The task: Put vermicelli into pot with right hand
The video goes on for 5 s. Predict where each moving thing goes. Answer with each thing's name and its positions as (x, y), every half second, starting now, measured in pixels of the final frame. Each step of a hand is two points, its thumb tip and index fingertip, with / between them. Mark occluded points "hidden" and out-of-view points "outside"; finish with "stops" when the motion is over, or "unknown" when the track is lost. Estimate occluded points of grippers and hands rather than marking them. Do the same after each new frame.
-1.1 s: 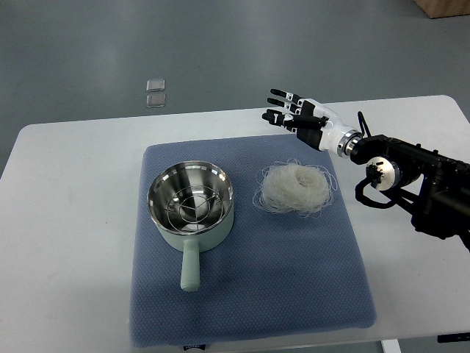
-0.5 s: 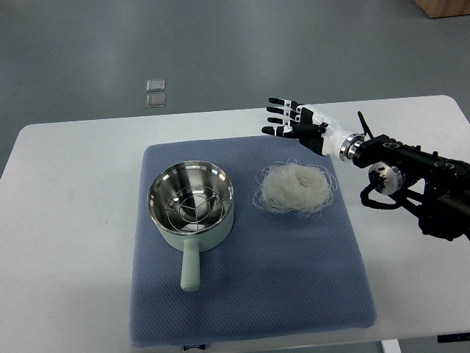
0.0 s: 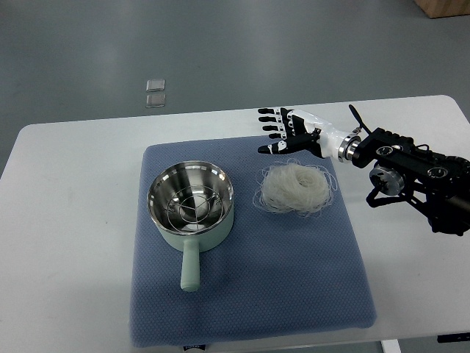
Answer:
white vermicelli bundle: (296, 188) (296, 188) (296, 188) (296, 188) (296, 188) (294, 186) (285, 168) (276, 150) (258, 131) (216, 139) (192, 174)
black and white robot hand: (258, 150)/(258, 111) (268, 170)/(256, 125) (272, 169)/(254, 121) (276, 189)/(249, 141) (294, 201)/(263, 158) (297, 203)/(272, 161) (287, 178)/(272, 139) (277, 153)/(271, 118) (258, 128)/(259, 95) (217, 135)/(216, 101) (197, 166)/(191, 130)

